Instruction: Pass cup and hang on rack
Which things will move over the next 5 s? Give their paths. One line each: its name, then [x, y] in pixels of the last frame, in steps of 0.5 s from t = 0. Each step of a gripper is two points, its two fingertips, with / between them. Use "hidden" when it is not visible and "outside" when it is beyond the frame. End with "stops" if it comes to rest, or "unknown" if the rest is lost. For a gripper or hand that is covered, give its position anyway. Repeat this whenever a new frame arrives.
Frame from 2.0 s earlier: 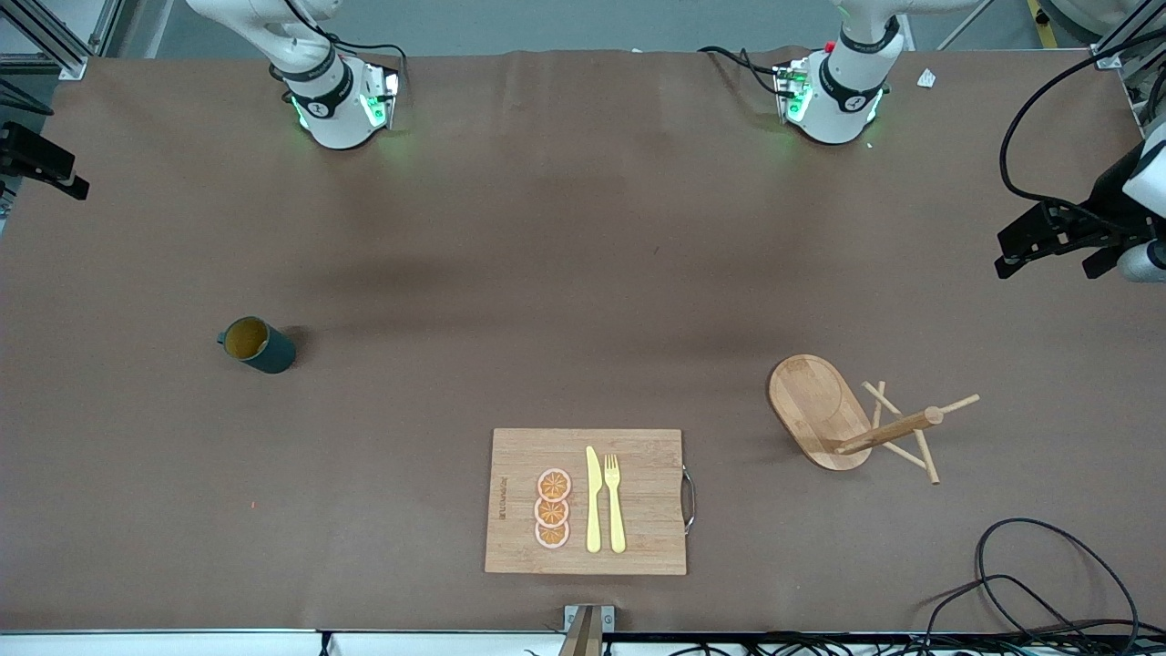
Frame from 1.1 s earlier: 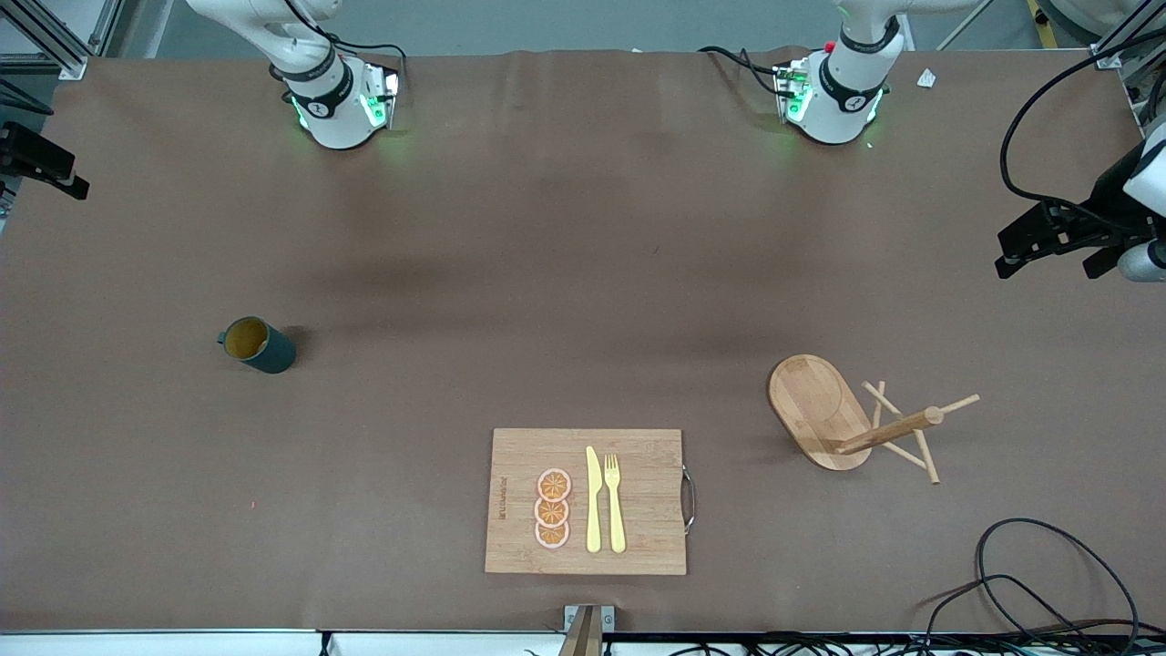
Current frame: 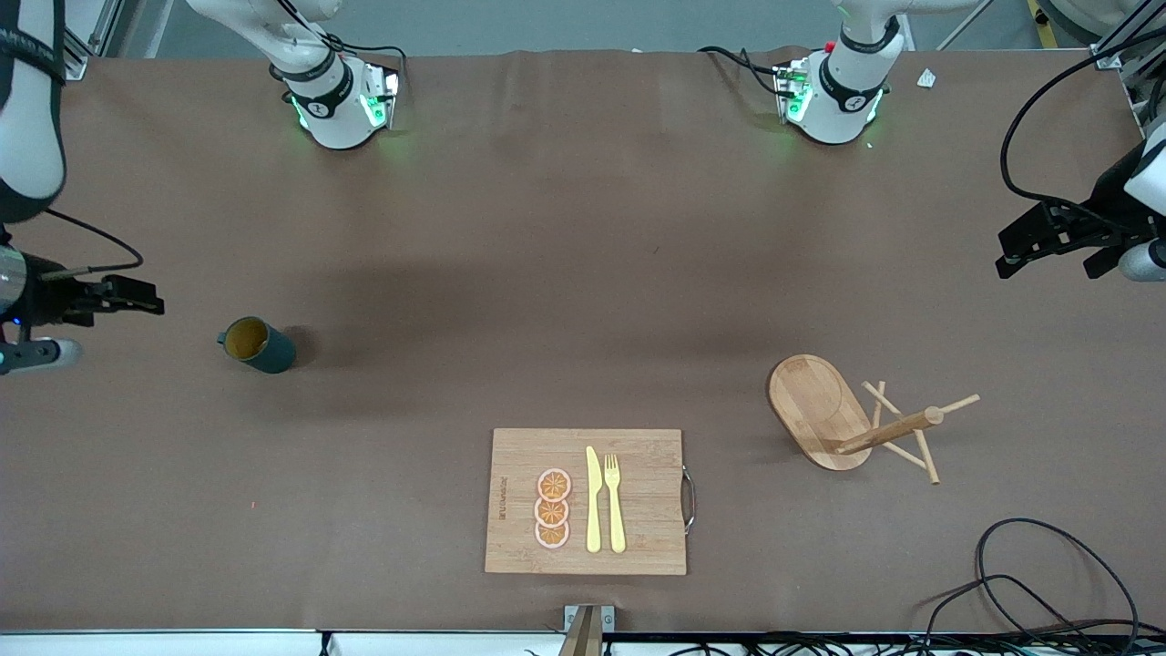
dark teal cup: [259, 344] [259, 344] [260, 344] [266, 344] [271, 343] [355, 329] [487, 304] [576, 311] [592, 315] stops
robot's right gripper: [93, 319]/[158, 308] [154, 361]/[208, 337] [185, 372]/[228, 339] [217, 368]/[239, 351] [239, 356]/[241, 354] [327, 337]/[329, 336] [465, 305]/[467, 305] [554, 311]/[557, 310] [573, 313]/[575, 313] [566, 314]/[579, 315] [538, 315]/[585, 320]

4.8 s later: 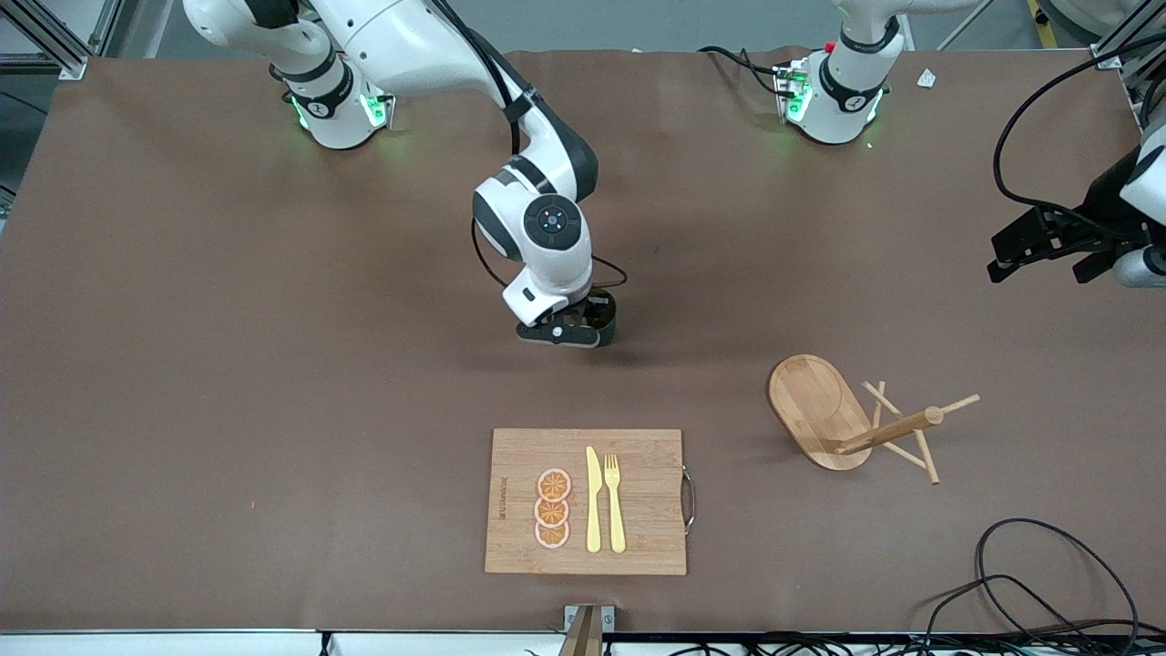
robot's left gripper: [994, 277]/[1073, 277] [989, 287]/[1066, 287] [975, 277]/[1051, 279] [854, 261]/[928, 253] [717, 261]/[780, 235] [610, 264]/[661, 231] [559, 279]/[602, 248] [544, 301]/[582, 274] [554, 311]/[591, 284] [559, 316]/[594, 291] [571, 315]/[589, 302]
robot's right gripper: [551, 317]/[588, 320] [488, 320]/[542, 321] [290, 343]/[349, 346] [140, 336]/[204, 337] [75, 315]/[142, 317] [72, 299]/[140, 302] [72, 284]/[140, 287] [68, 253]/[139, 257] [57, 230]/[128, 236] [45, 212]/[117, 218] [42, 202]/[115, 208]

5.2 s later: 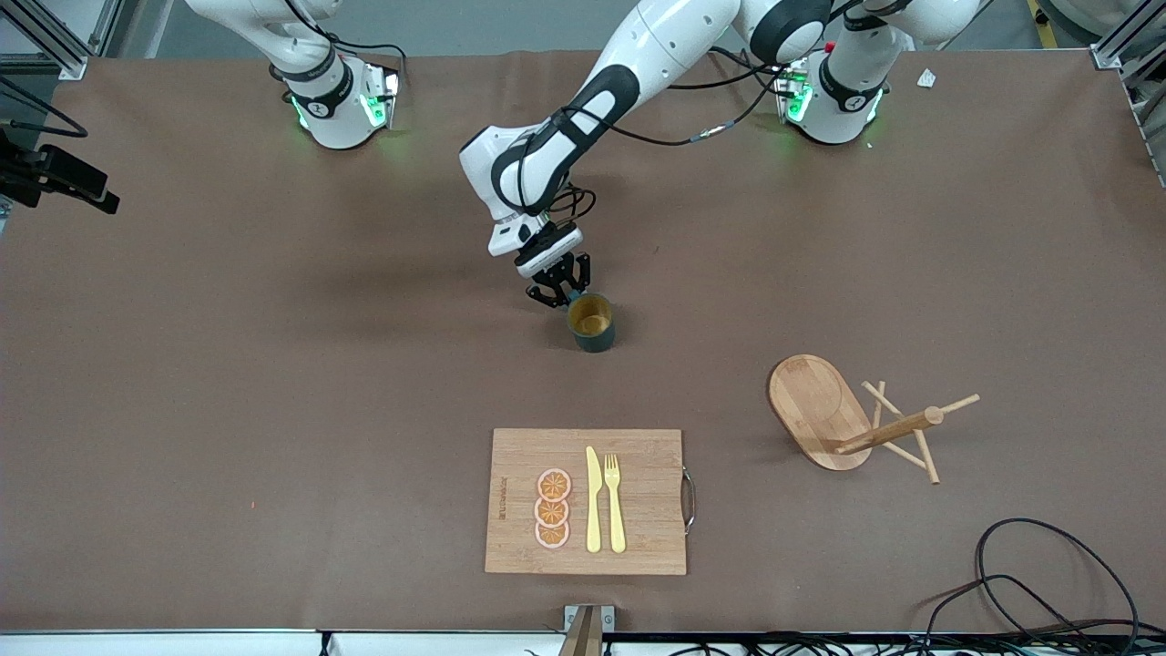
dark teal cup: [590, 323] [583, 322] [590, 312] [603, 313] [620, 325] [669, 337] [748, 335] [804, 341] [840, 350] [858, 358] [870, 363]
robot's left gripper: [576, 316]/[587, 308] [570, 315]/[578, 309] [562, 299]/[571, 292] [563, 293]/[572, 284] [584, 298]/[592, 287] [639, 316]/[645, 305] [732, 310]/[737, 299] [809, 314]/[812, 304] [848, 324]/[849, 314] [869, 330]/[869, 321] [880, 335]/[880, 326]

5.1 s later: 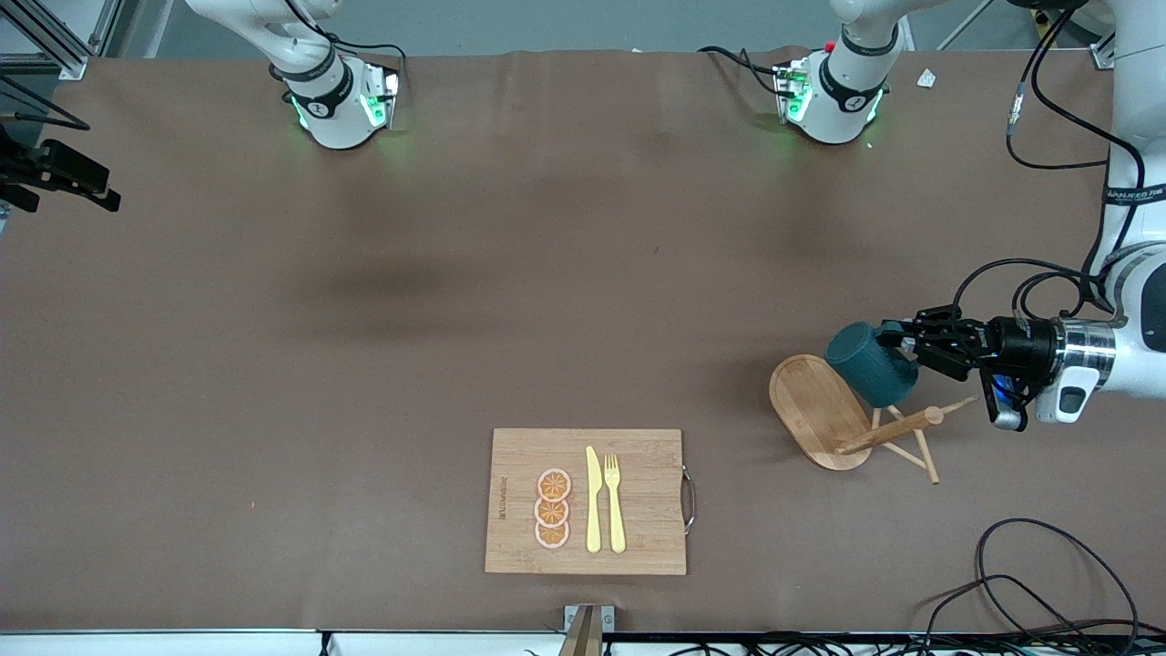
dark teal cup: [873, 364] [872, 382] [868, 390] [863, 395] stops
robot's left gripper: [882, 337]/[881, 328] [893, 343]/[891, 335] [916, 361]/[909, 327] [964, 350]/[963, 310] [978, 323]/[1000, 294] [1010, 304]/[1068, 295] [997, 293]/[1067, 288] [975, 294]/[1047, 292] [975, 279]/[1053, 276] [967, 250]/[1042, 240] [969, 233]/[1046, 228]

